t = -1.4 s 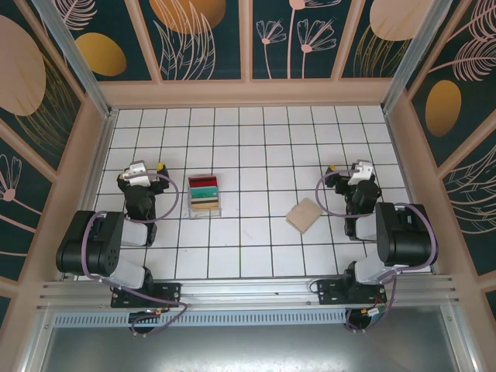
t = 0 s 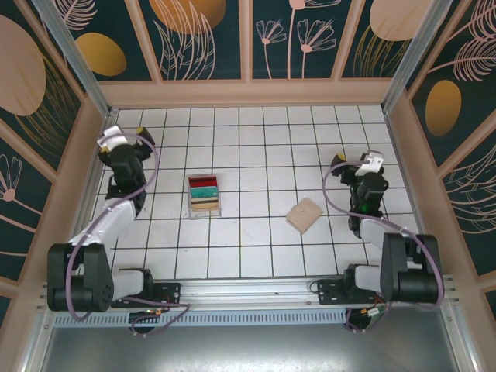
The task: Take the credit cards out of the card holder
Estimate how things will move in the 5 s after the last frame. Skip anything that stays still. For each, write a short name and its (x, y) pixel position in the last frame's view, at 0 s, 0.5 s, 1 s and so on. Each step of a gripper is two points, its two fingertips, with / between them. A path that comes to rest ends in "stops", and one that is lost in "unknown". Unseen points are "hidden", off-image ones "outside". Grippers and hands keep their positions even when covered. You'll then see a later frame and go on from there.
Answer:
beige card holder: (304, 215) (304, 215) (304, 215) (298, 216) (283, 219) (270, 221) (270, 221) (270, 221) (269, 215) stops
robot's left gripper: (111, 143)/(137, 128) (129, 149)/(151, 133) (158, 159)/(181, 146) (177, 163)/(200, 153) (200, 166)/(224, 159) (222, 183)/(243, 178) (253, 216)/(269, 214) (263, 235)/(280, 235) (255, 234)/(271, 236) (253, 222)/(267, 223) (264, 205)/(272, 205)
robot's right gripper: (345, 153)/(373, 159) (346, 149)/(367, 165) (308, 196)/(329, 210) (306, 201)/(325, 215) (282, 195)/(302, 204) (275, 185)/(295, 191) (292, 191)/(314, 197) (300, 191)/(322, 199) stops

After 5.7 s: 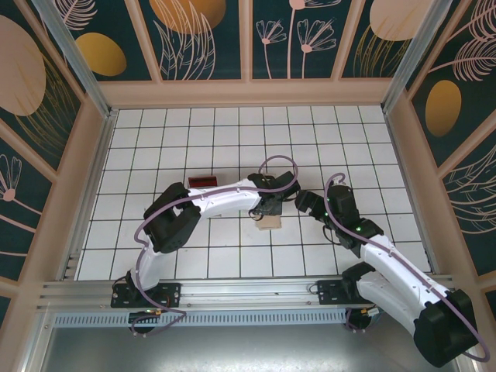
robot's left gripper: (263, 205)/(271, 206) (262, 210)/(270, 210) (265, 209)/(265, 209) (265, 210)/(266, 210) (264, 208)/(265, 208) (265, 198)/(265, 198) (265, 195)/(266, 195) (263, 196)/(263, 196) (265, 194)/(266, 194) (248, 202)/(251, 202) (252, 205)/(264, 205)
robot's right gripper: (303, 193)/(324, 201) (303, 194)/(324, 202) (299, 195)/(316, 200) (283, 203)/(291, 207) (278, 208)/(286, 212) (277, 201)/(287, 205) (277, 200)/(287, 205) (275, 197)/(287, 202) (273, 199)/(282, 202) (284, 202)/(284, 202) (287, 208)/(287, 208)

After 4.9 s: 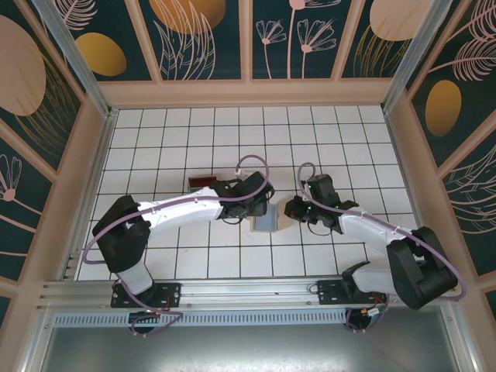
robot's left gripper: (247, 203)/(263, 203) (261, 214)/(271, 214) (260, 215)/(271, 216) (254, 217)/(264, 217) (255, 218)/(265, 218) (255, 216)/(265, 215) (256, 218)/(266, 218) (262, 218)/(274, 218) (267, 218)/(282, 218) (277, 217)/(290, 217) (284, 214)/(297, 215)
robot's right gripper: (286, 206)/(287, 206) (287, 209)/(288, 209) (287, 209)/(288, 209) (288, 209)/(288, 209) (288, 210)/(288, 210) (288, 210)/(288, 210) (288, 210)/(288, 210) (288, 211)/(288, 211) (288, 211)/(288, 211) (292, 207)/(300, 211) (299, 201)/(308, 205)

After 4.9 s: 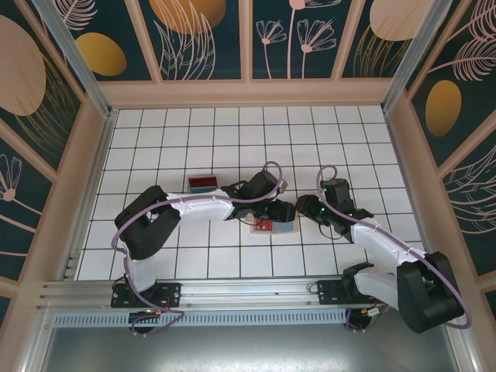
robot's left gripper: (284, 214)/(296, 215) (284, 209)/(296, 209) (260, 202)/(267, 201) (258, 210)/(260, 210) stops
robot's right gripper: (299, 201)/(308, 205) (296, 200)/(307, 205) (294, 198)/(301, 200) (282, 198)/(283, 198) (279, 204)/(279, 204) (276, 209)/(276, 209) (274, 214)/(275, 214) (273, 214)/(274, 215) (272, 214)/(273, 214) (277, 210)/(277, 210) (272, 214)/(274, 215)

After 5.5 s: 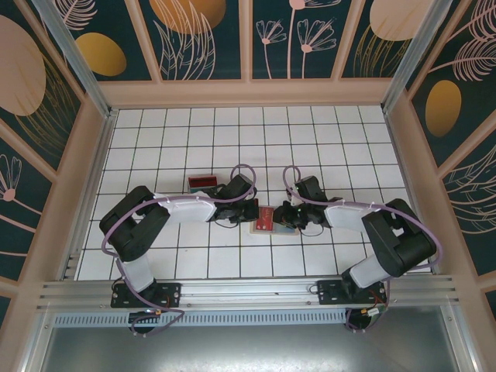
red credit card: (264, 219) (265, 219) (265, 219) (266, 219) (268, 219) (269, 219) (270, 219) (283, 220) (287, 210) (280, 200) (270, 193)
robot's left gripper: (258, 214)/(259, 214) (258, 214)/(259, 214) (258, 214)/(259, 214) (258, 214)/(259, 214) (258, 214)/(259, 214) (258, 214)/(259, 214) (258, 214)/(259, 214) (258, 214)/(259, 214) (251, 208)/(261, 206) (255, 197)/(263, 194) (258, 191)/(263, 187)
robot's right gripper: (273, 216)/(275, 217) (272, 217)/(272, 217) (273, 217)/(273, 217) (274, 217)/(274, 217) (277, 217)/(277, 217) (276, 217)/(278, 218) (278, 217)/(278, 217) (291, 217)/(291, 217) (297, 211)/(297, 212) (290, 197)/(290, 197) (277, 190)/(277, 190)

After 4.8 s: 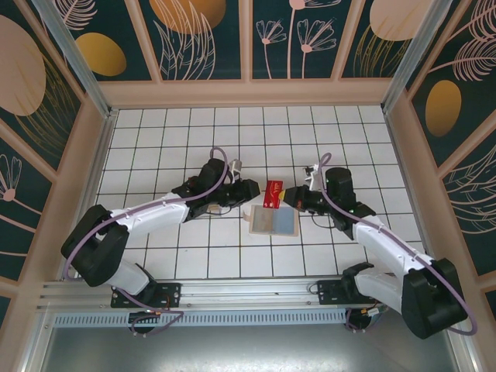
red credit card: (273, 195) (268, 192) (266, 190) (257, 186) hidden hidden hidden hidden hidden hidden hidden
robot's left gripper: (256, 193)/(262, 189) (258, 191)/(264, 188) (260, 188)/(261, 188) (255, 187)/(256, 187) (231, 181)/(231, 181) (212, 181)/(212, 182) (205, 186)/(205, 186) (206, 183)/(206, 184) (204, 184)/(205, 186) (198, 175)/(203, 187) (195, 164)/(205, 182)
robot's right gripper: (281, 191)/(281, 192) (275, 189)/(275, 189) (274, 188)/(275, 188) (272, 187)/(286, 191) (275, 183)/(292, 186) stops

